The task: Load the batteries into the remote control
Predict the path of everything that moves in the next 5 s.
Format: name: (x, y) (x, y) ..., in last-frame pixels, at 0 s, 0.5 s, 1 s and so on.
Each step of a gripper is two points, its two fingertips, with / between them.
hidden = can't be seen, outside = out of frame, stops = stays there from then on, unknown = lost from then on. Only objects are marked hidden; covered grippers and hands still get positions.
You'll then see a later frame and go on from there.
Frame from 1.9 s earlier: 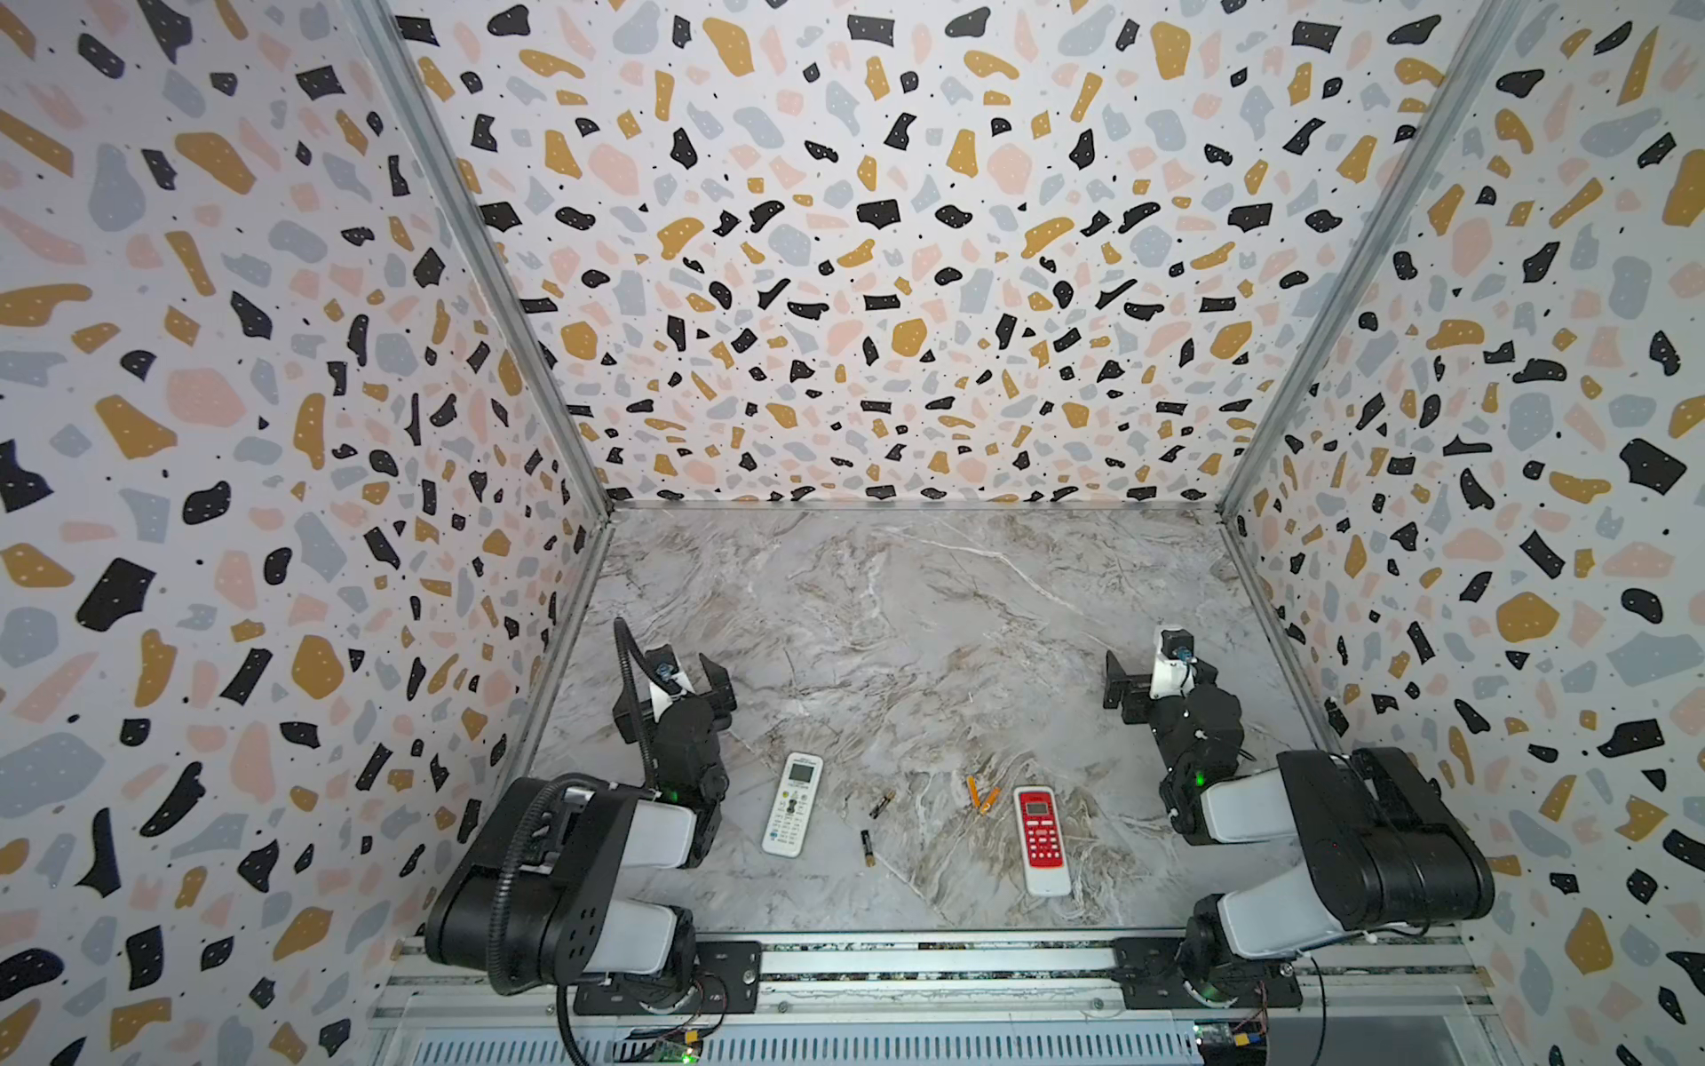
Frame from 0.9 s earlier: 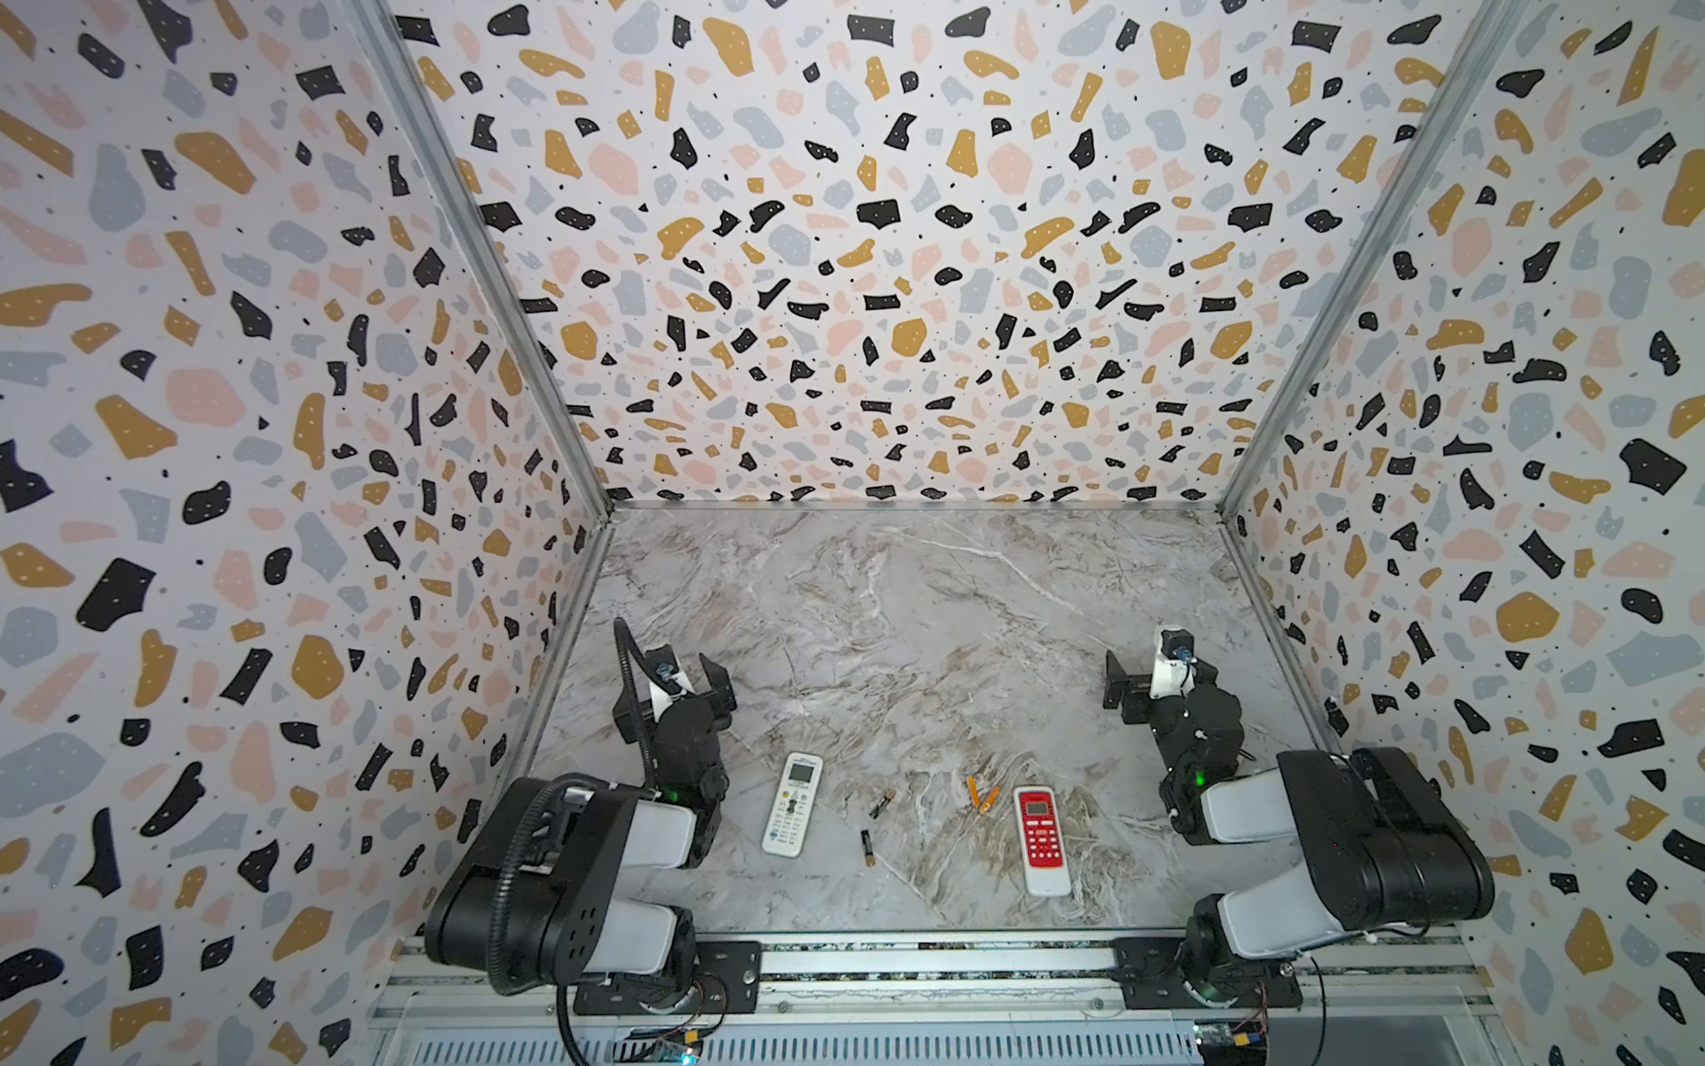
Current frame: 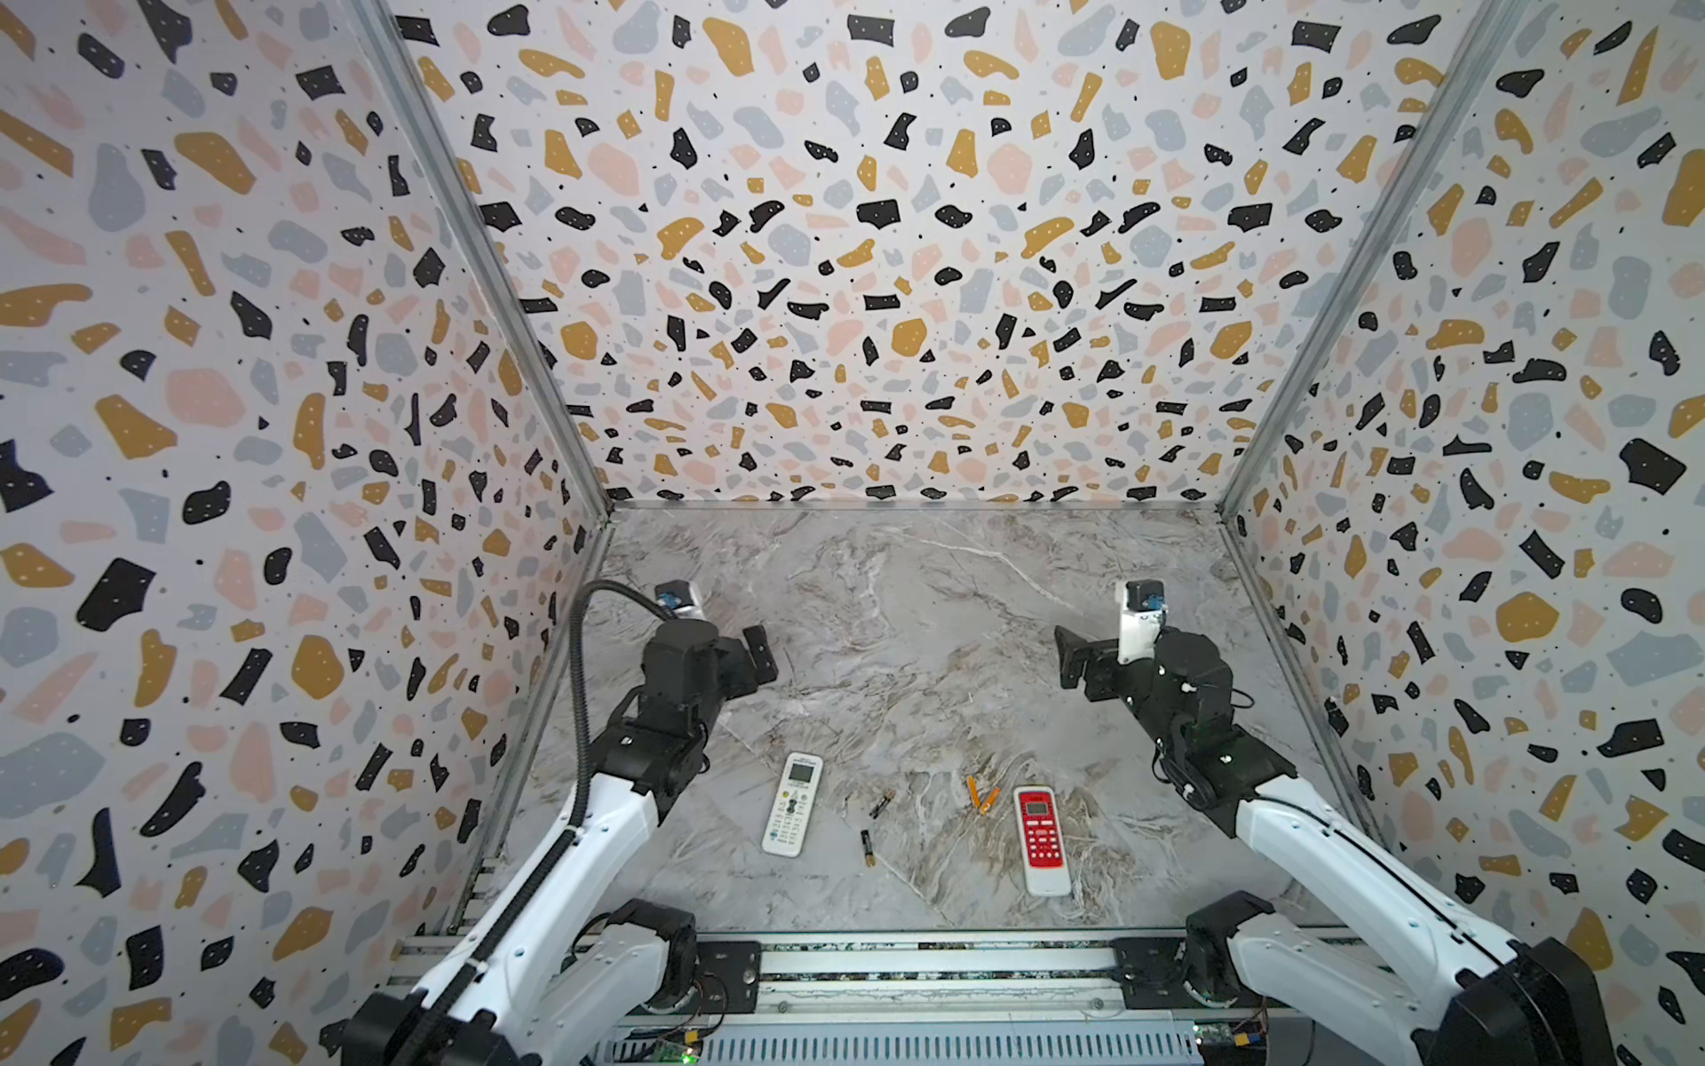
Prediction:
white remote control: (791, 805) (791, 805) (791, 805) (792, 805) (793, 805) (796, 800) (824, 759) (892, 680) (910, 683) (928, 686) (935, 686)
robot's left gripper: (692, 644)/(760, 626) (751, 737)/(817, 739) (773, 760)/(831, 765) (774, 759)/(830, 765) (782, 765)/(827, 770) (789, 765)/(820, 768) (808, 725)/(839, 727) (889, 642)/(916, 648) (933, 644)/(944, 660) stops
robot's right gripper: (1060, 628)/(1128, 620) (961, 733)/(1012, 697) (949, 752)/(997, 714) (952, 747)/(999, 708) (954, 744)/(1002, 704) (953, 745)/(1001, 706) (942, 741)/(989, 702) (942, 735)/(971, 690) (939, 744)/(951, 694) (927, 750)/(930, 704) (927, 745)/(927, 709)

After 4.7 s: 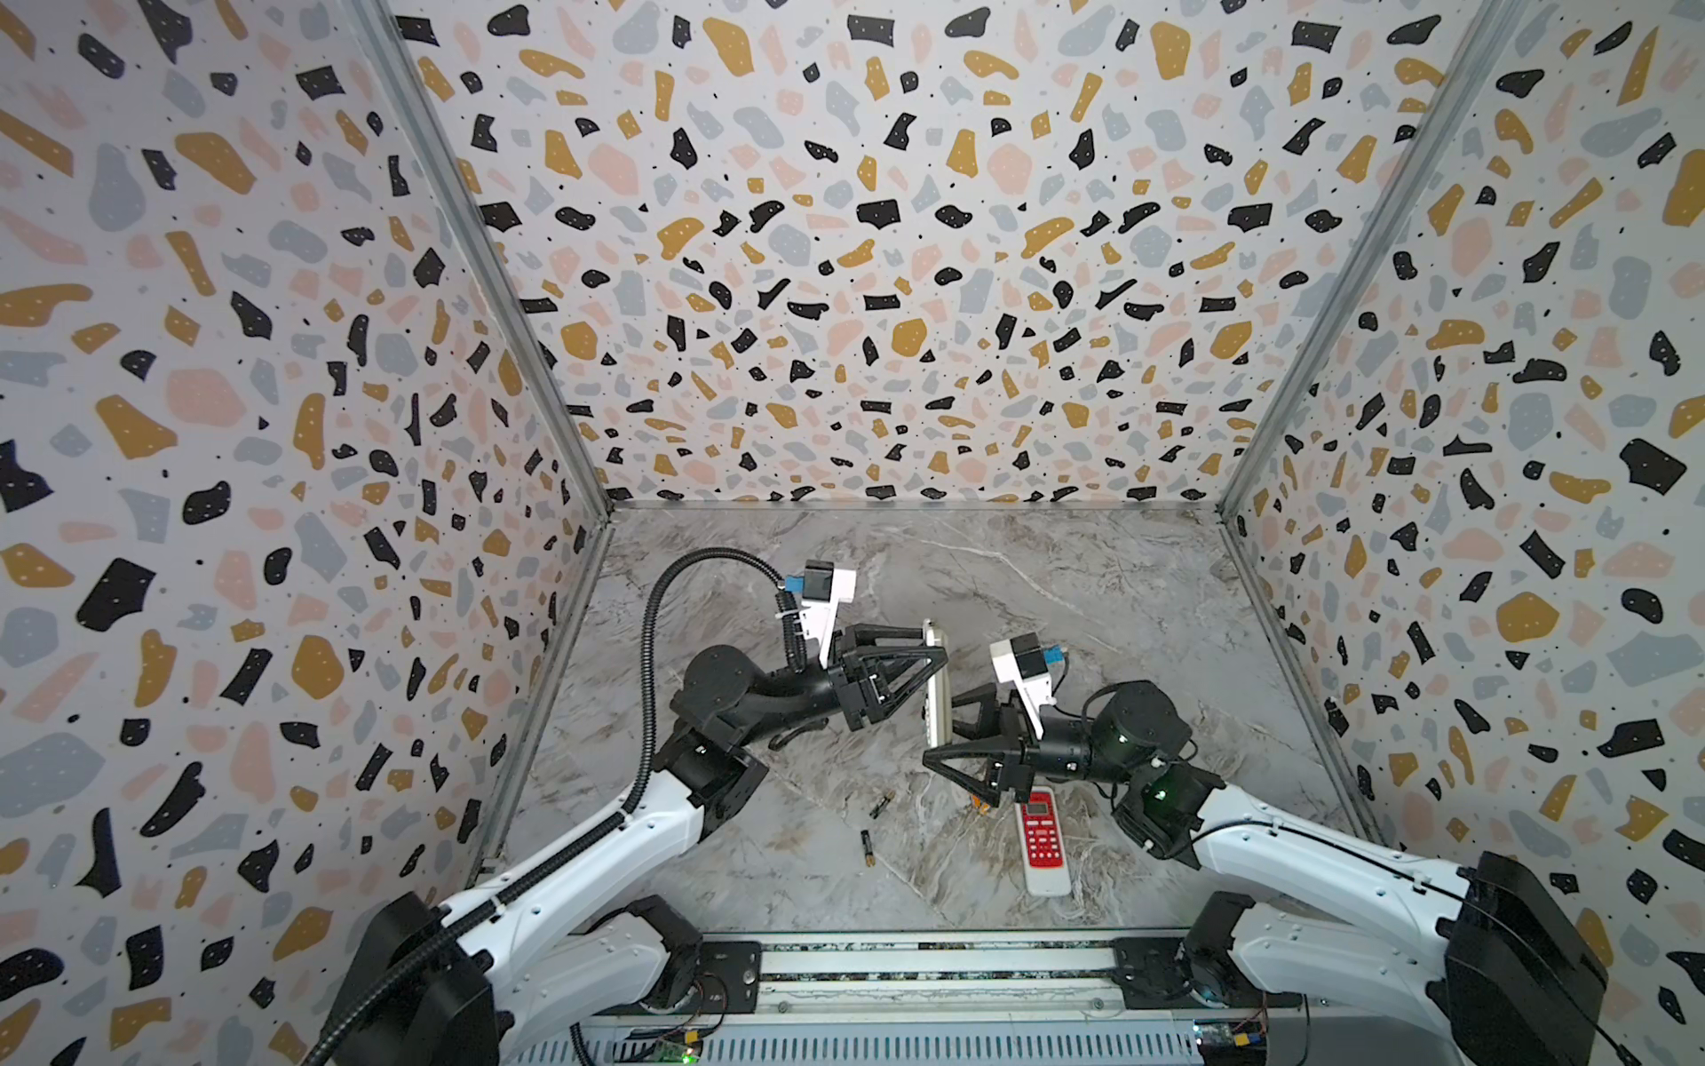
white remote control: (935, 688) (935, 685) (948, 664) (938, 656) (934, 656) (934, 657) (931, 667) (910, 710) (899, 736) stops
robot's left gripper: (939, 653)/(945, 672) (939, 655)/(946, 675) (906, 637)/(944, 666) (901, 638)/(933, 654) (919, 630)/(945, 639) (932, 632)/(947, 636) (933, 629)/(943, 631) (912, 670)/(919, 671) (918, 703)/(925, 704) stops
robot's right gripper: (925, 751)/(925, 710) (927, 739)/(927, 712) (933, 714)/(946, 692) (925, 699)/(951, 681) (920, 699)/(947, 681) (922, 703)/(950, 685) (914, 714)/(956, 682) (946, 748)/(982, 689) (922, 783)/(941, 717) (910, 773)/(926, 710) (911, 781)/(924, 714)

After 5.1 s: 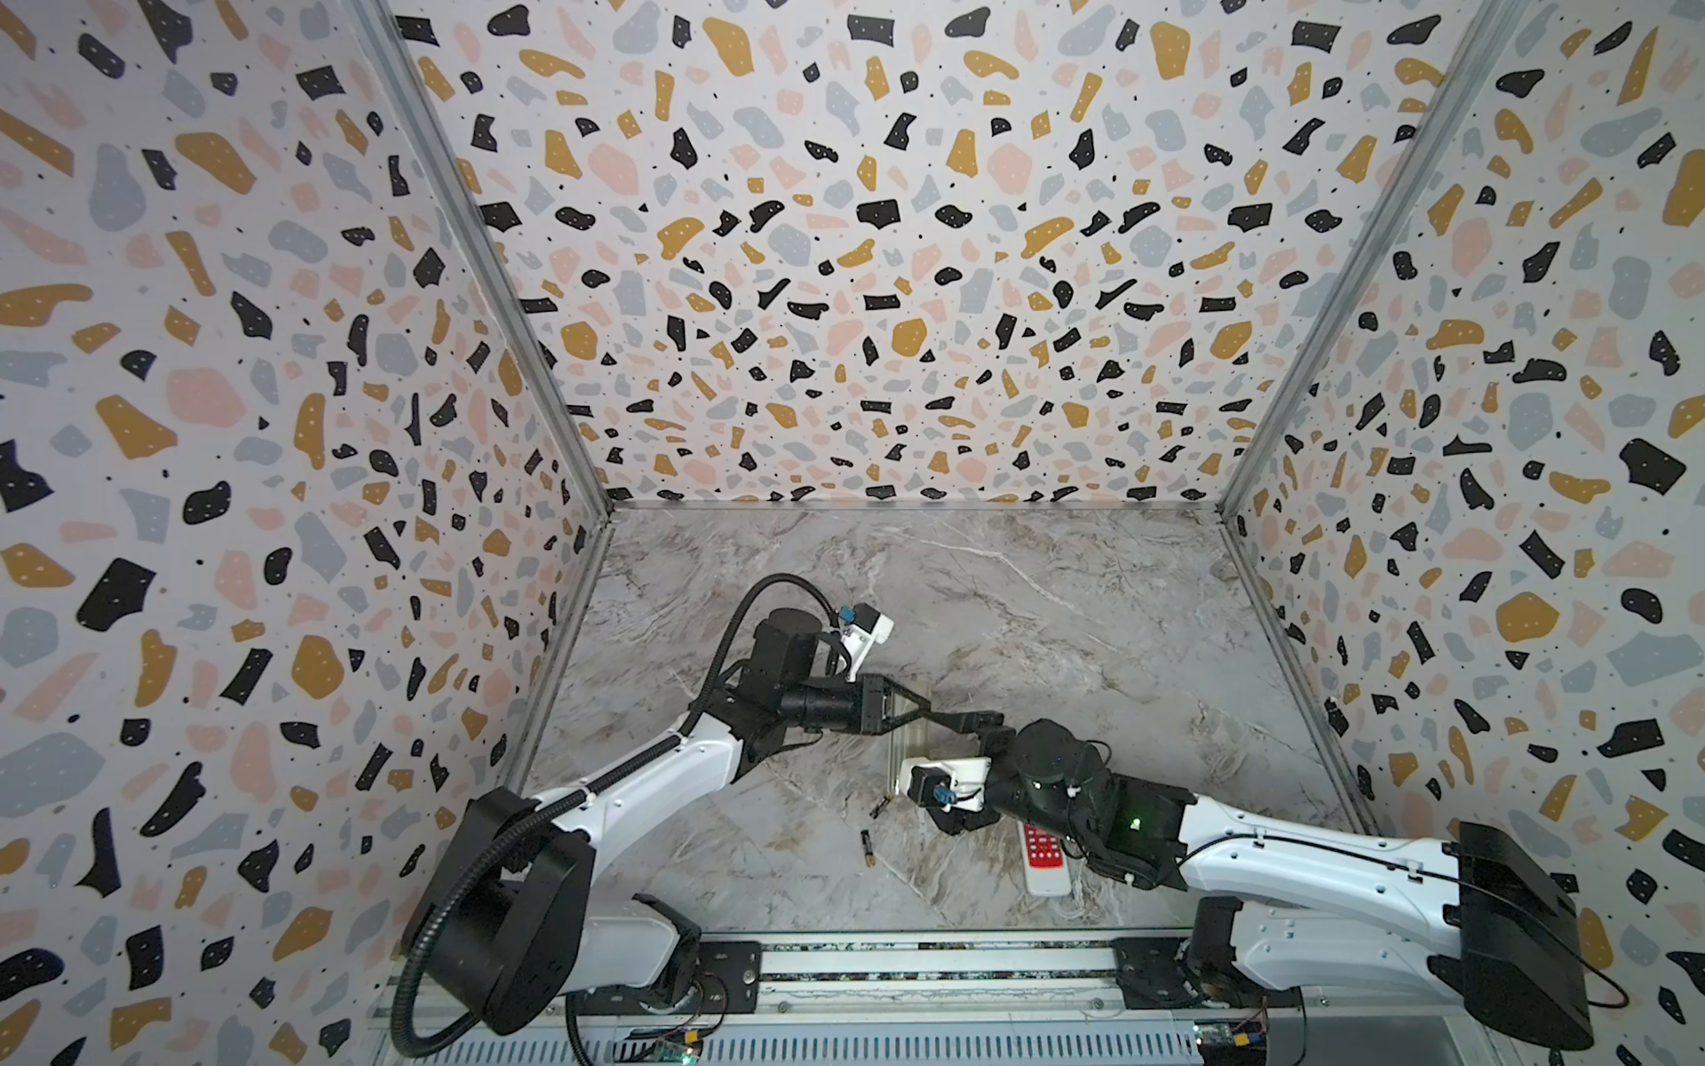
white remote control: (900, 738) (900, 738) (900, 738) (900, 738) (900, 734) (896, 726) (871, 710) (843, 713) (816, 716) (804, 713) (802, 712)
robot's left gripper: (919, 710)/(926, 711) (918, 709)/(925, 710) (915, 705)/(922, 705) (911, 706)/(919, 706) (909, 697)/(916, 697) (903, 683)/(910, 682) (868, 673)/(876, 672) (805, 654)/(816, 652) (798, 668)/(808, 666) stops
robot's right gripper: (911, 782)/(925, 715) (911, 777)/(923, 713) (914, 770)/(927, 709) (915, 770)/(928, 708) (915, 770)/(931, 703) (913, 772)/(933, 697) (945, 731)/(993, 671) (923, 753)/(969, 713) (888, 801)/(907, 746) (886, 819)/(887, 766) (883, 824)/(879, 779)

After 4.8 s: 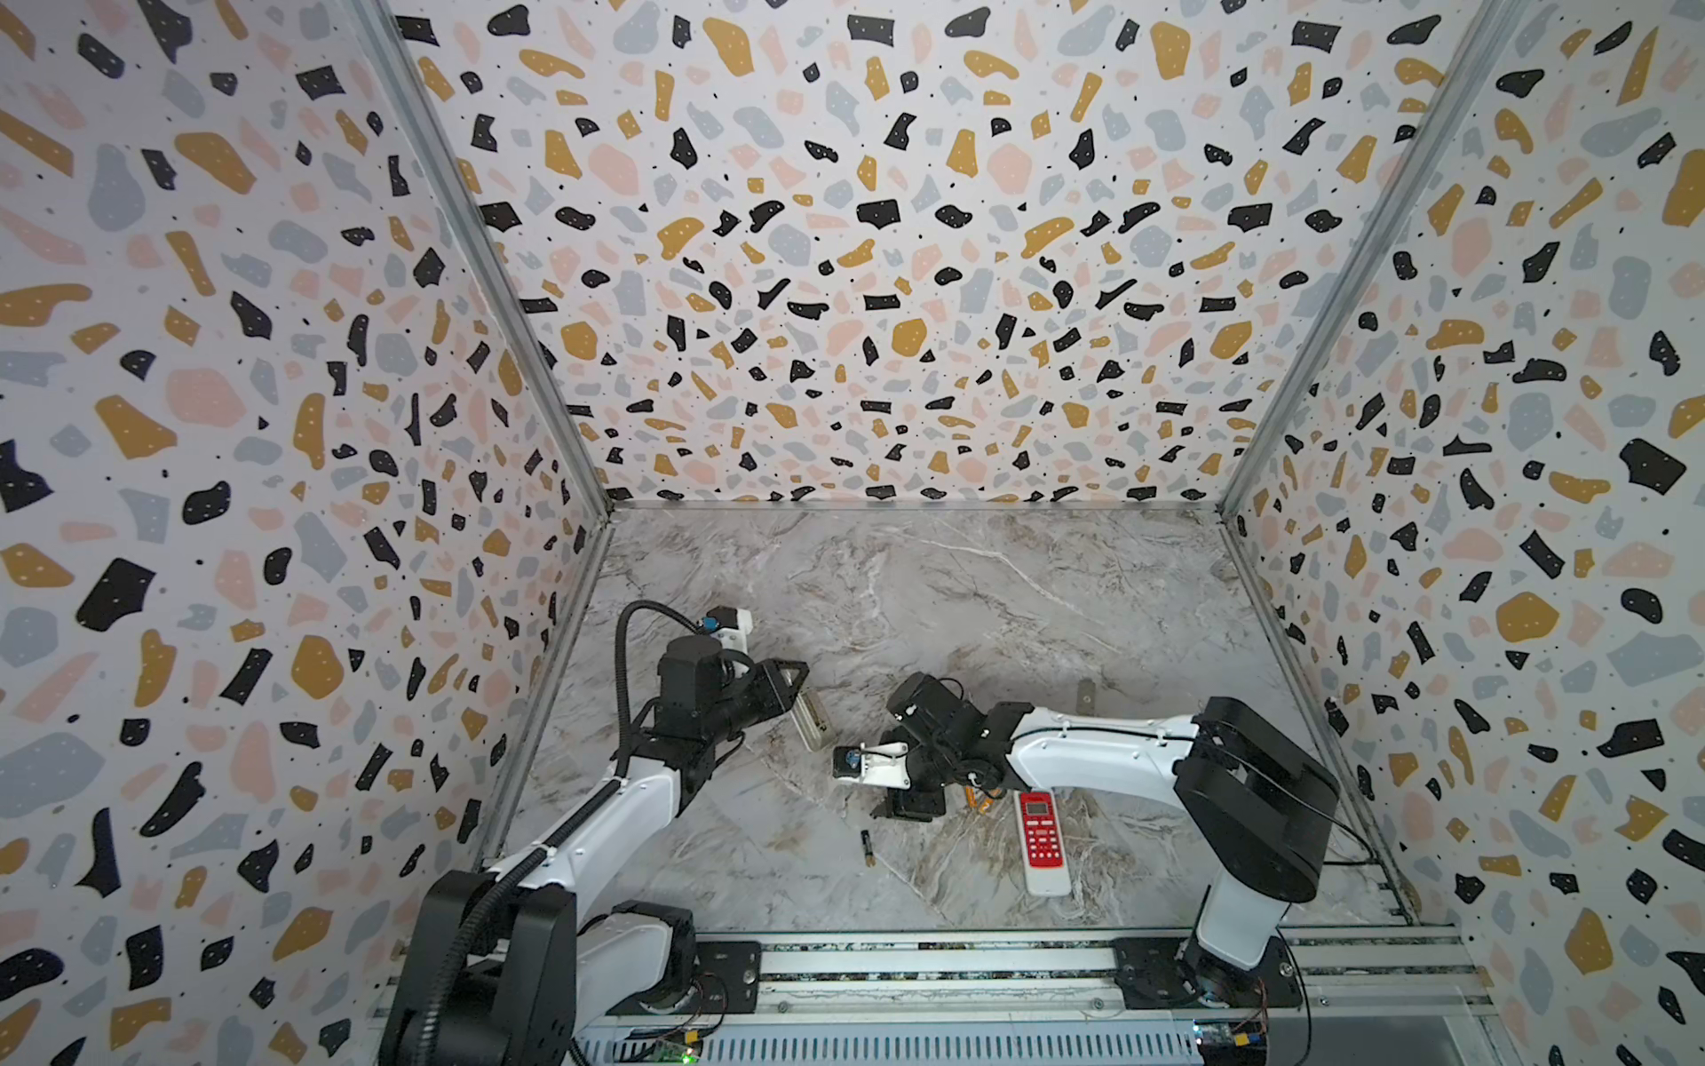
white remote control: (802, 712) (802, 713) (805, 714) (814, 706) (834, 696) (847, 693) (849, 695) (850, 697) (850, 698) (853, 700) (863, 707)
robot's left gripper: (794, 668)/(802, 665) (793, 667)/(802, 664) (794, 669)/(802, 666) (802, 665)/(809, 662) (826, 651)/(831, 651) (838, 656)/(843, 656) (837, 660)/(841, 659) (837, 664)/(841, 663) (839, 665)/(842, 664) (843, 665)/(846, 664) (854, 671)/(857, 669)
robot's right gripper: (876, 815)/(874, 768) (884, 822)/(880, 786) (884, 812)/(882, 797) (905, 811)/(905, 805) (901, 710)/(905, 704) (873, 697)/(878, 692) (861, 704)/(866, 699) (854, 703)/(859, 698) (852, 707)/(862, 697) (844, 713)/(862, 694) (864, 698)/(891, 667)

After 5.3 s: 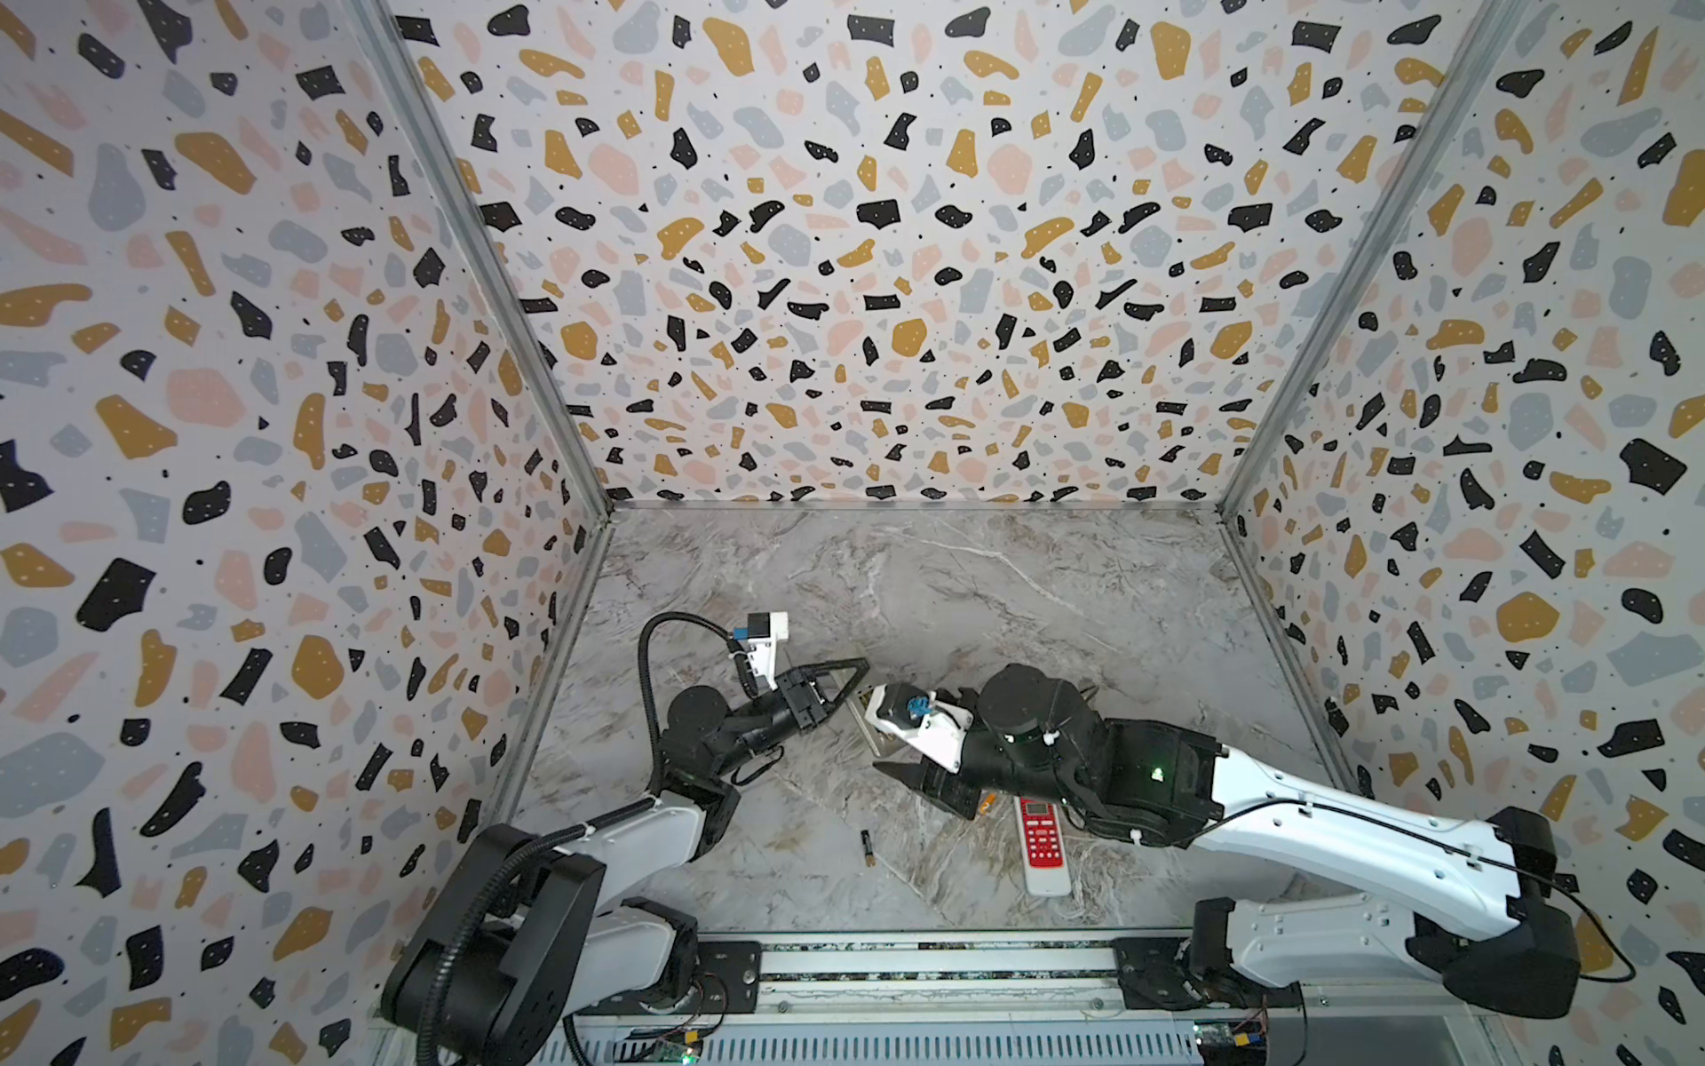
robot's left gripper: (864, 675)/(866, 673) (873, 689)/(876, 688) (874, 692)/(877, 692) (877, 696)/(880, 696) (878, 698)/(880, 697) (880, 700)/(883, 699) (884, 702)/(887, 702) (888, 710)/(892, 710) (885, 702)/(889, 701) (877, 690)/(881, 689) (873, 690)/(877, 689)
robot's right gripper: (878, 759)/(895, 713) (890, 797)/(896, 754) (891, 782)/(894, 751) (886, 777)/(888, 756) (885, 765)/(886, 754) (884, 759)/(885, 750) (887, 760)/(888, 748) (884, 745)/(885, 737) (894, 733)/(898, 719) (894, 723)/(895, 721) (883, 719)/(884, 717)

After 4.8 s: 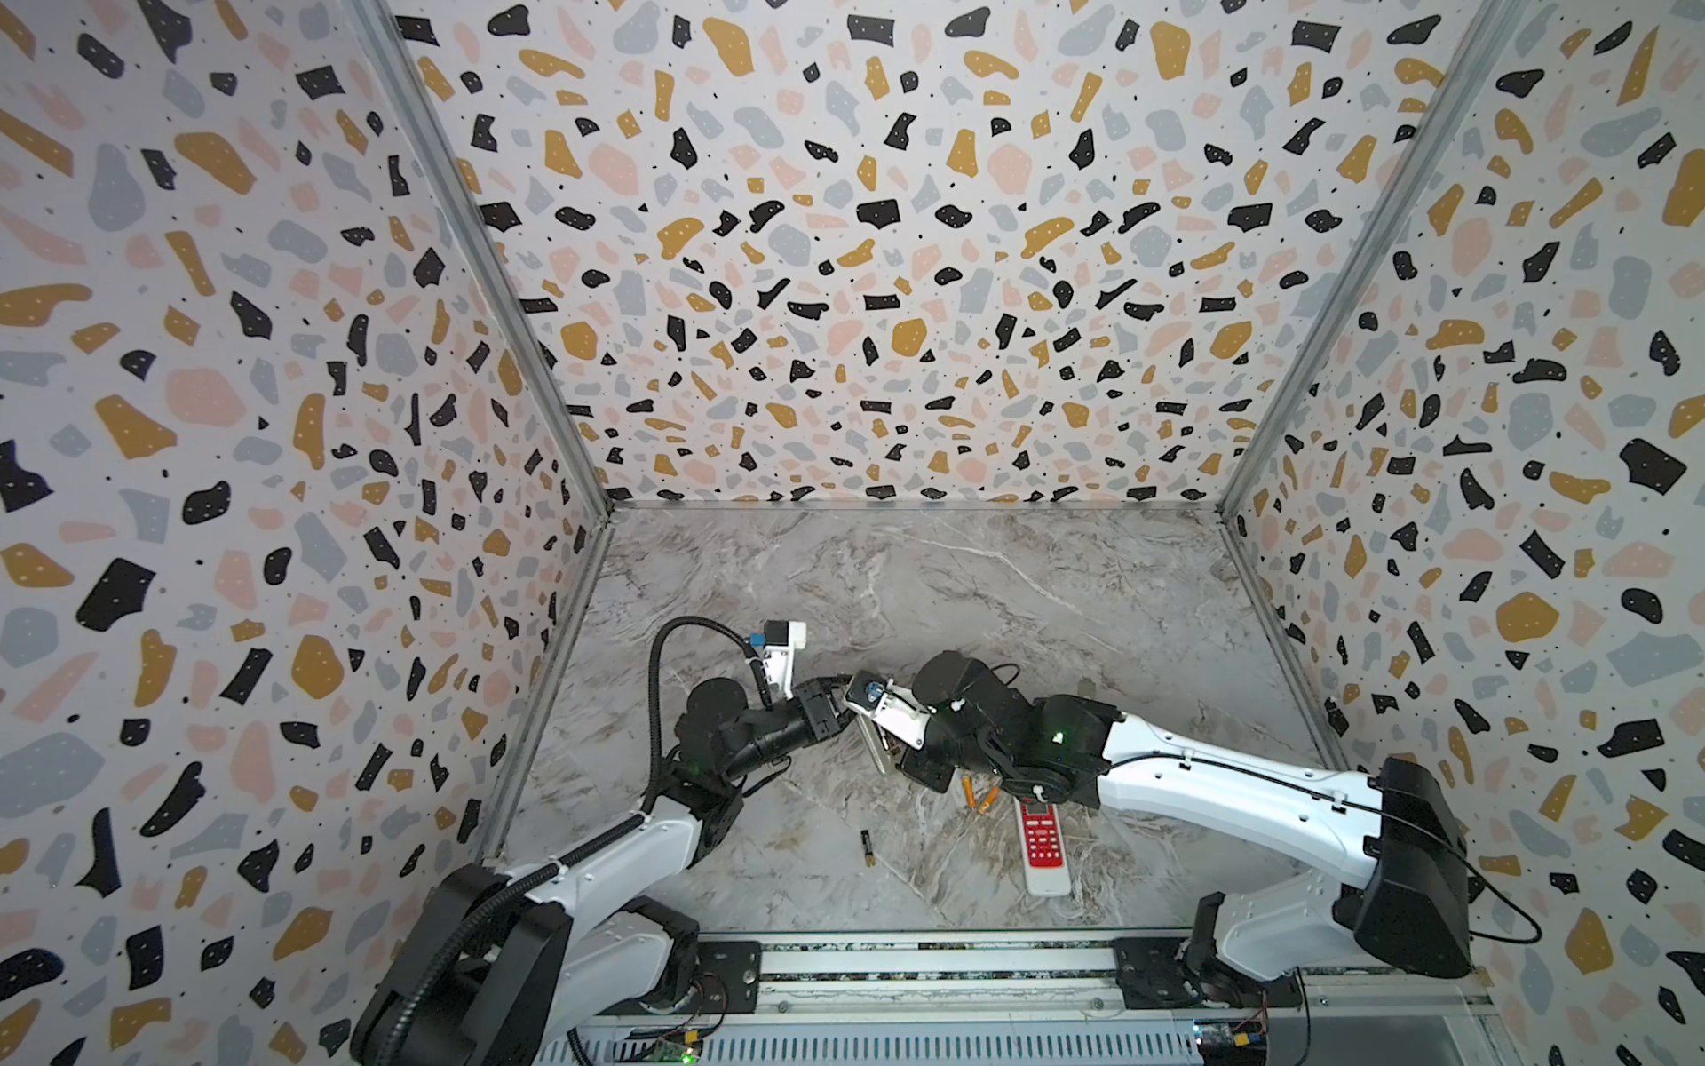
white remote control: (874, 730) (868, 734) (866, 735) (866, 733) (799, 730) (791, 731) stops
black battery: (887, 744) hidden hidden (877, 741) (807, 733) (799, 735) stops
robot's left gripper: (874, 690)/(878, 689) (869, 692)/(873, 690) (865, 694)/(869, 693) (861, 692)/(865, 691) (788, 687)/(795, 683) (762, 693)/(769, 688) stops
robot's right gripper: (886, 726)/(887, 724) (874, 713)/(875, 712) (866, 721)/(866, 720) (878, 703)/(886, 688) (884, 788)/(908, 750) (843, 842)/(868, 806) (848, 856)/(866, 829) (859, 858)/(870, 842) (882, 840)/(885, 833) stops

